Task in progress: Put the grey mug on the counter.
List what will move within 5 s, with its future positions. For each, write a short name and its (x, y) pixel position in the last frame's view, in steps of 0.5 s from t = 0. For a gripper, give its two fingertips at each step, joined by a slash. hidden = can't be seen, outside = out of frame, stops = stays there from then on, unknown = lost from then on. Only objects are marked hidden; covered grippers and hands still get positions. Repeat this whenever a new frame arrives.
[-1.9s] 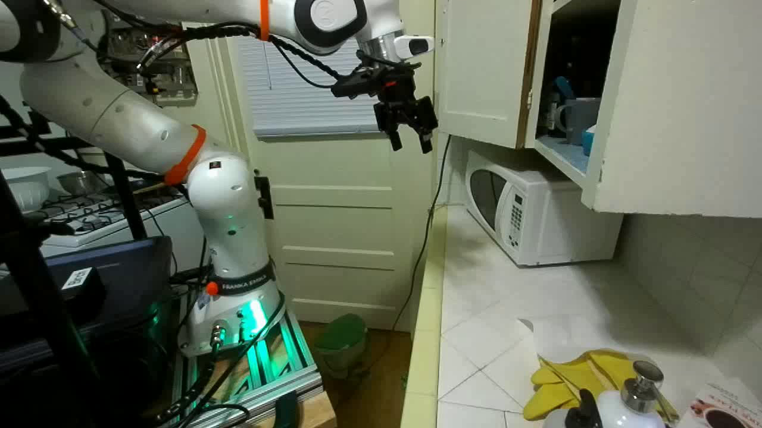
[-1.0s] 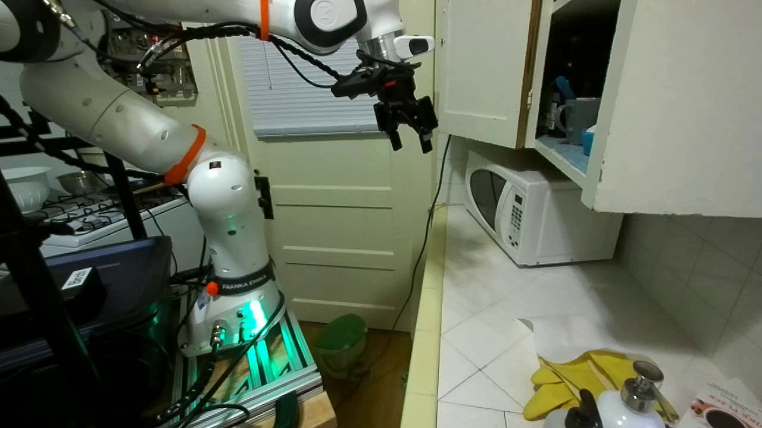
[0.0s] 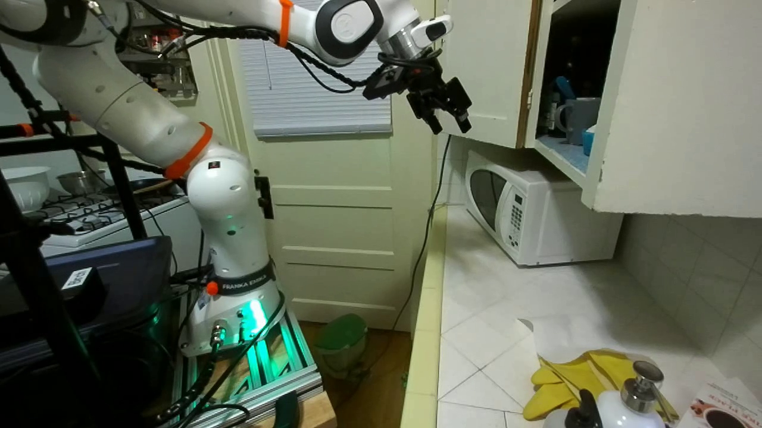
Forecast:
gripper: (467, 131)/(440, 134) (470, 132)/(443, 134) (475, 125)/(449, 127) (475, 125)/(449, 127) (482, 117)/(456, 121) (516, 110)/(489, 111) (527, 112)/(499, 112) (532, 119)/(504, 118) (560, 115)/(532, 114) (568, 111)/(541, 108) (572, 111)/(545, 107)

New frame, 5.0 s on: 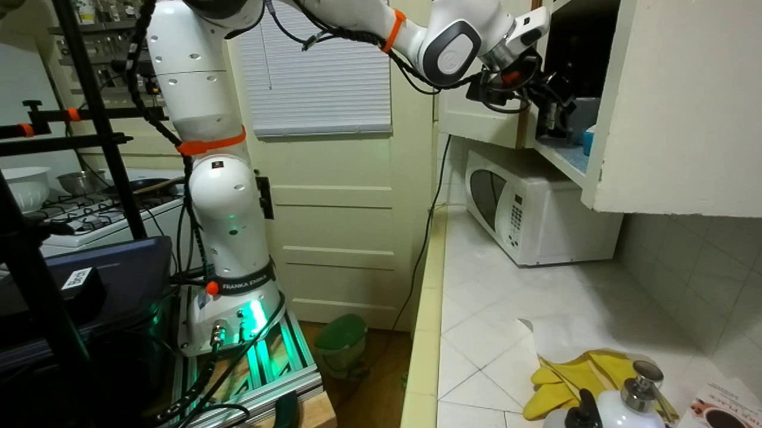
grey mug with colourful utensils: (581, 121) (581, 121) (581, 121) (581, 121) (581, 121) (582, 120) (582, 115) (582, 106) (578, 99) (565, 97) (549, 100)
gripper: (572, 111)/(545, 107) (576, 110)/(550, 107) (578, 108)/(555, 106) (575, 109)/(562, 108) (572, 109)/(566, 108) (576, 108)/(570, 108) (577, 103)/(571, 103) (577, 92)/(571, 93) (572, 80)/(565, 81) (551, 81)/(545, 81) (534, 82)/(528, 82)

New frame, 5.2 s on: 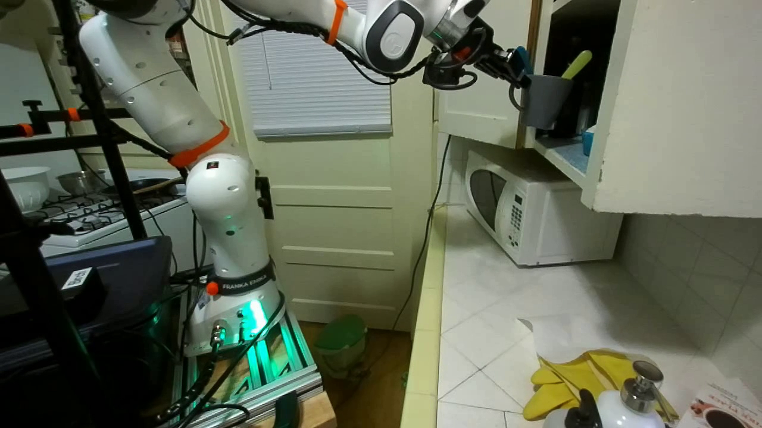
grey mug with colourful utensils: (543, 101) (519, 117) (498, 137) (482, 156) (473, 172) (469, 186) (475, 210) (484, 231) (484, 235) (489, 241) (507, 242)
gripper: (527, 85)/(521, 85) (503, 100)/(499, 100) (484, 119)/(480, 118) (468, 139)/(466, 137) (462, 153)/(460, 151) (461, 168)/(459, 166) (467, 191)/(466, 188) (475, 211)/(475, 209) (475, 214)/(475, 211) (476, 223)/(477, 221) (491, 221)/(492, 220)

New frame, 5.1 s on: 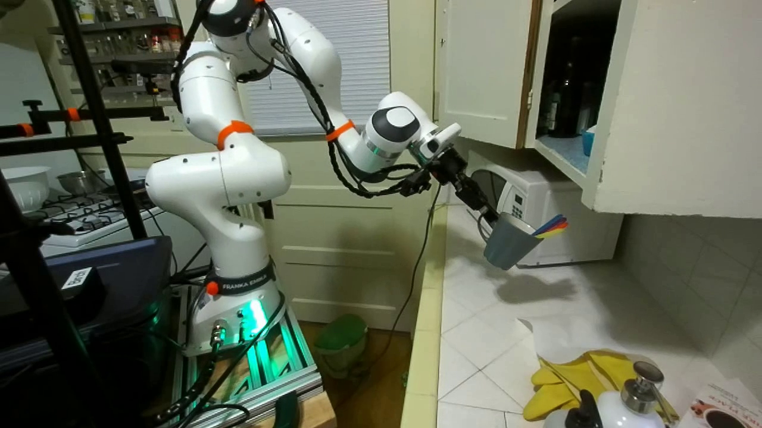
grey mug with colourful utensils: (510, 241) (514, 242) (520, 251) (526, 260) (533, 262) (533, 263) (529, 264) (532, 273) (538, 281) stops
gripper: (494, 221)/(495, 220) (500, 223)/(501, 221) (498, 232)/(501, 230) (507, 241)/(510, 239) (517, 243)/(519, 241) (517, 245)/(520, 243) (513, 247)/(516, 244) (518, 257)/(519, 254) (527, 266)/(528, 263) stops

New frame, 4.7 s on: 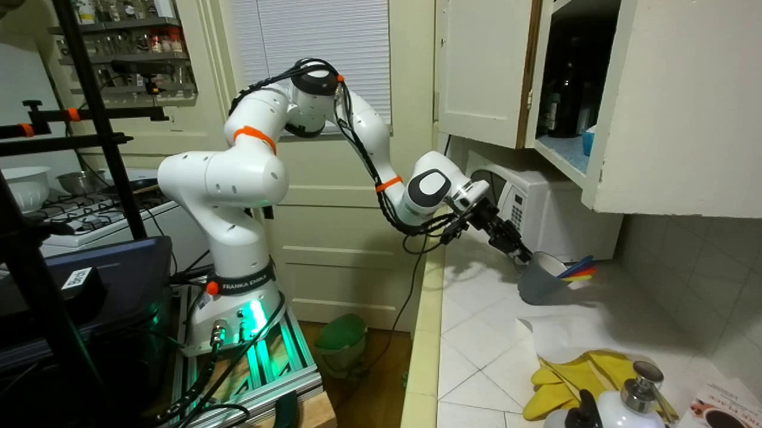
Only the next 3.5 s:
gripper: (526, 263)/(528, 260) (522, 261)/(523, 258) (513, 264)/(515, 262) (510, 266)/(512, 263) (504, 270)/(508, 260) (499, 257)/(501, 245) (484, 226)/(477, 214) (500, 241)/(489, 224)

